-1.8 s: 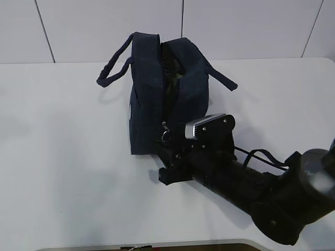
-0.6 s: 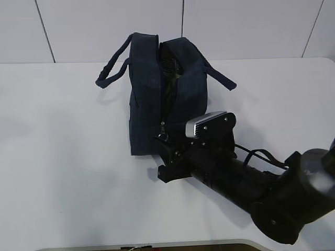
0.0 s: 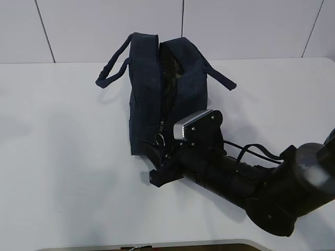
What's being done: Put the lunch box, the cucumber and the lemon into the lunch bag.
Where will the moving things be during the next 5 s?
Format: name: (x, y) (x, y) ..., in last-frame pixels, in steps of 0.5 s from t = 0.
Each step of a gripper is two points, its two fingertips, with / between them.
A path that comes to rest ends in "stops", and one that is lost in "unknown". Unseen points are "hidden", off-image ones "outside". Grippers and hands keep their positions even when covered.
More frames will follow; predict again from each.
robot's left gripper: outside outside outside outside outside outside outside outside outside/(5, 187) (26, 182)/(38, 184) (52, 158)/(63, 162)
robot's right gripper: (144, 147)/(158, 138) (146, 146)/(159, 138) (149, 146)/(159, 141) (156, 142)/(160, 141) (159, 145)/(159, 145) (158, 137)/(158, 137) (162, 133)/(162, 133) (168, 130)/(169, 130) (165, 114)/(165, 114) (172, 104)/(172, 104) (169, 94)/(169, 94)

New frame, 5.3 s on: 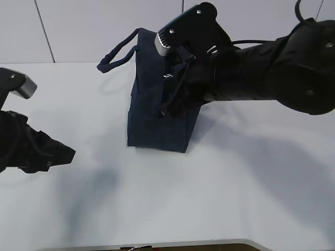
navy lunch bag: (166, 93) (167, 92) (167, 92) (169, 92) (168, 90) (165, 93) (159, 104) (149, 113) (145, 117) stops
robot's left gripper: (66, 148)/(76, 153) (94, 130)/(106, 138) (127, 120)/(138, 130) (154, 106)/(164, 117) (159, 110)/(159, 111) (149, 117)/(149, 117) (140, 137)/(140, 137) (130, 147)/(130, 148) (125, 153)/(126, 154) (110, 136)/(127, 144) (115, 89)/(134, 94)
robot's right gripper: (168, 85)/(169, 85) (171, 85)/(172, 85) (173, 86)/(173, 85) (174, 87)/(175, 87) (175, 77)/(175, 77) (173, 66)/(173, 66) (166, 53)/(166, 53) (153, 47)/(153, 47) (149, 44)/(149, 44) (150, 47)/(150, 47) (150, 48)/(150, 48)

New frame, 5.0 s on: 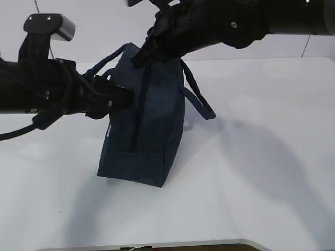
navy lunch bag: (144, 116) (145, 113) (140, 123) (137, 128) (137, 130) (138, 129) (138, 130) (135, 130) (136, 131) (132, 136) (122, 143)
robot's left gripper: (115, 89)/(134, 94) (134, 91)/(134, 91) (128, 104)/(128, 104) (122, 122)/(122, 122) (123, 130)/(123, 130) (116, 123)/(128, 123) (104, 70)/(118, 65) (111, 73)/(126, 68) (128, 83)/(139, 80) (140, 98)/(140, 98) (136, 106)/(136, 106)
robot's right gripper: (150, 48)/(150, 48) (151, 48)/(151, 48) (148, 38)/(148, 38) (143, 38)/(143, 38) (151, 46)/(151, 46) (155, 43)/(155, 43) (154, 48)/(155, 48) (154, 49)/(154, 49) (154, 49)/(154, 49) (154, 50)/(154, 50) (153, 60)/(154, 60)

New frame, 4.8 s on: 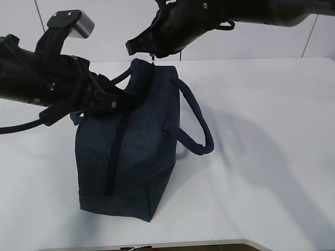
navy lunch bag: (128, 140) (116, 148) (113, 151) (112, 152) (109, 150) (106, 148) (105, 148) (108, 147) (109, 146) (104, 146) (101, 146)
robot's left gripper: (138, 103)/(138, 103) (128, 108)/(129, 109) (125, 107)/(125, 107) (120, 101)/(126, 103) (126, 93)/(141, 96) (131, 89)/(131, 90) (131, 91)/(132, 91) (131, 92)/(137, 93) (128, 91)/(139, 92) (100, 83)/(109, 82) (71, 82)/(79, 83)
robot's right gripper: (154, 50)/(154, 50) (153, 64)/(153, 64) (157, 73)/(157, 73) (159, 79)/(159, 79) (158, 74)/(158, 74) (158, 76)/(158, 76) (158, 80)/(158, 80) (160, 67)/(166, 66) (161, 39)/(179, 33) (184, 16)/(202, 6) (199, 27)/(217, 16)

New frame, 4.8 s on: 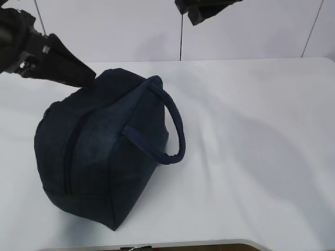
robot's left gripper: (88, 78)/(97, 79) (45, 74)/(56, 75) outside/(12, 56) outside outside stops
robot's right gripper: (193, 20)/(211, 10) (210, 26)/(229, 16) (206, 7)/outside outside outside outside stops

